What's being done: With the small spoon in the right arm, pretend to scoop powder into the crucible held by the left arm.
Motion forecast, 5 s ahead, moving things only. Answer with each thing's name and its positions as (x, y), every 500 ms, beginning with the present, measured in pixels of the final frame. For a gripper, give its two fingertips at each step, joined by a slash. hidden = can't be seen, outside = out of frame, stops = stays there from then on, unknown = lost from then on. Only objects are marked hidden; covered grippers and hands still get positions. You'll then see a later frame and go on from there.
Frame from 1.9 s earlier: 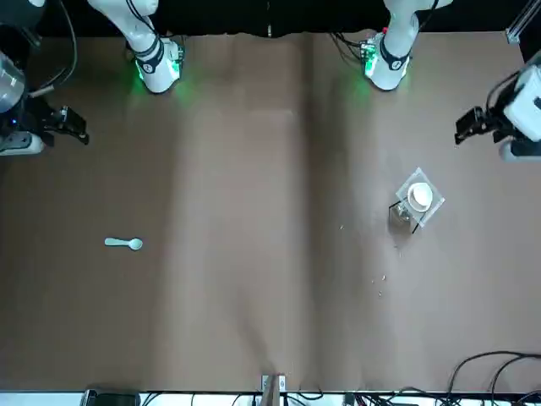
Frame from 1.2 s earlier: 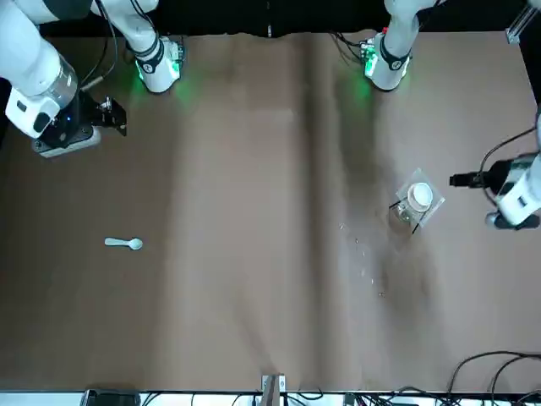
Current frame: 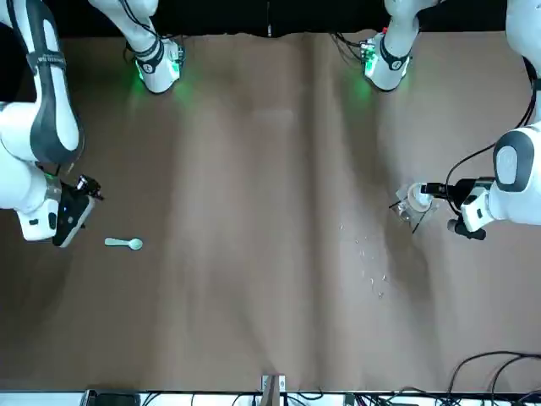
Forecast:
small pale green spoon: (124, 243) (124, 243) (124, 243) (124, 243) (124, 243) (124, 243) (124, 243) (125, 242) (125, 239) (132, 233) (175, 220)
small white crucible: (422, 194) (422, 194) (422, 194) (422, 193) (422, 193) (396, 193) (370, 193) (346, 193) (328, 193) (313, 195) (313, 202)
left gripper: (101, 200)/(103, 197) (94, 213)/(95, 208) (100, 232)/(102, 225) (103, 238)/(105, 231) (106, 243)/(107, 236) (107, 243)/(107, 237) (108, 243)/(108, 238) (108, 243)/(109, 237) (109, 239)/(110, 234) (117, 233)/(118, 228) (163, 216)/(165, 211)
right gripper: (422, 192)/(422, 186) (422, 192)/(422, 186) (421, 192)/(421, 186) (424, 194)/(424, 188) (427, 196)/(427, 191) (401, 196)/(401, 191) (375, 196)/(375, 190) (351, 195)/(351, 189) (333, 195)/(333, 189) (317, 196)/(317, 190) (317, 203)/(317, 197)

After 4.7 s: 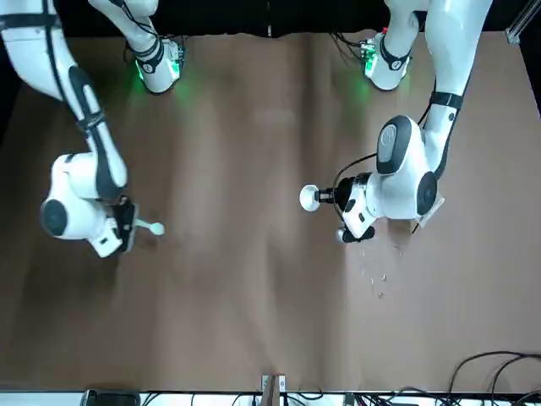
small pale green spoon: (147, 225) (199, 215) (250, 202) (259, 209) (267, 216) (264, 227) (266, 224) (269, 209) (276, 191) (284, 180) (287, 178)
small white crucible: (310, 198) (315, 205) (327, 213) (326, 213) (326, 212) (324, 211) (312, 204) (299, 201) (294, 201) (294, 200) (295, 197)
left gripper: (133, 223)/(134, 218) (189, 209)/(191, 205) (242, 192)/(246, 189) (252, 197)/(256, 195) (262, 202)/(266, 200) (258, 211)/(262, 209) (260, 206)/(264, 204) (263, 188)/(267, 186) (268, 170)/(273, 168) (275, 160)/(280, 157) (279, 157)/(283, 154)
right gripper: (314, 199)/(314, 193) (320, 206)/(320, 200) (331, 214)/(331, 208) (331, 213)/(331, 207) (331, 213)/(331, 207) (328, 212)/(328, 206) (316, 204)/(316, 199) (304, 202)/(304, 196) (298, 202)/(298, 196) stops

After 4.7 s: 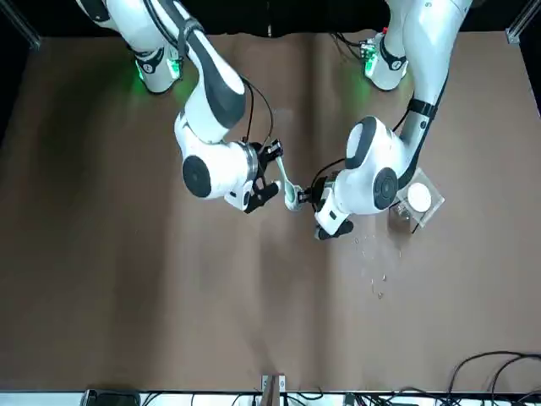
small pale green spoon: (286, 179) (287, 177) (287, 173) (290, 169) (284, 174) (265, 190) (201, 217) (148, 238) (118, 248) (119, 245) (121, 243)
small white crucible: (294, 198) (296, 196) (297, 196) (298, 198) (298, 199) (301, 200) (338, 208) (383, 207) (425, 201) (427, 197) (425, 189)
left gripper: (277, 158)/(281, 155) (281, 156)/(285, 153) (281, 152)/(286, 149) (285, 151)/(289, 148) (280, 157)/(284, 153) (262, 173)/(265, 169) (192, 202)/(196, 198) (135, 227)/(139, 222) (104, 245)/(106, 240) stops
right gripper: (298, 200)/(298, 194) (299, 198)/(299, 192) (299, 199)/(299, 193) (301, 200)/(301, 194) (302, 202)/(302, 196) (305, 203)/(305, 197) (343, 208)/(343, 202) (387, 208)/(387, 202) (428, 203)/(428, 197) (429, 198)/(429, 192) (429, 192)/(429, 186)

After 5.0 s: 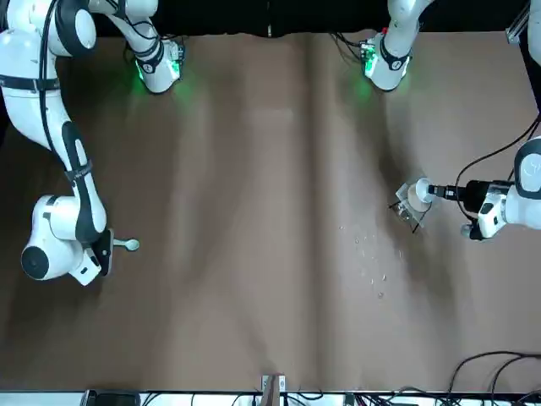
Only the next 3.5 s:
left gripper: (106, 244)/(107, 239) (105, 235)/(107, 228) (107, 225)/(110, 221) (104, 201)/(106, 197) (94, 179)/(96, 174) (82, 161)/(83, 154) (84, 167)/(85, 159) (88, 160)/(89, 153)
right gripper: (429, 192)/(429, 186) (428, 188)/(429, 182) (427, 189)/(427, 183) (424, 191)/(424, 186) (423, 192)/(423, 187) (421, 194)/(421, 189) (425, 201)/(425, 195) (443, 204)/(443, 198)

